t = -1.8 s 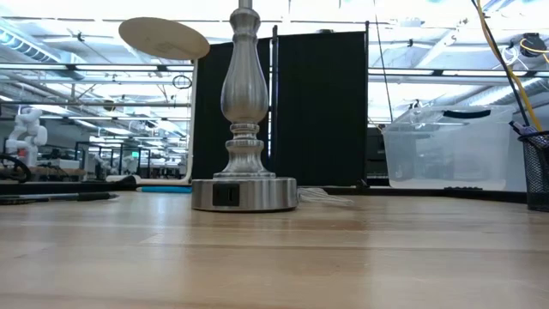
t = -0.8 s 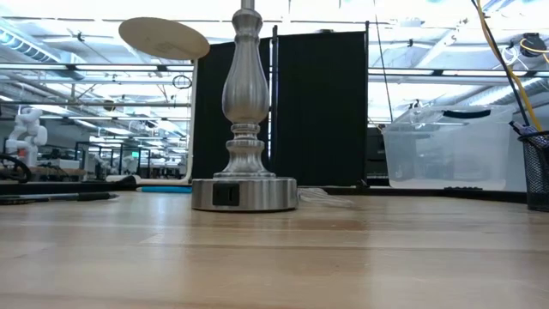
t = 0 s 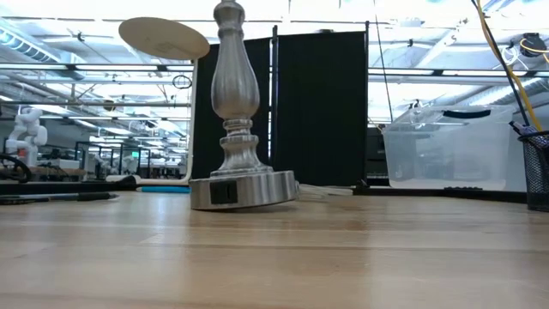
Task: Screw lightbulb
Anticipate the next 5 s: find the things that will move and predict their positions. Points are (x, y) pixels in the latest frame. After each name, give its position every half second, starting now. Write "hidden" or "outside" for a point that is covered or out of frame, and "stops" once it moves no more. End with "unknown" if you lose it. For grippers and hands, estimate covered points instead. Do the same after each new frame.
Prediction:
silver metal table lamp: (238, 107) (239, 108) (240, 109) (241, 109) (241, 109) (240, 108) (239, 108) (245, 110) stops

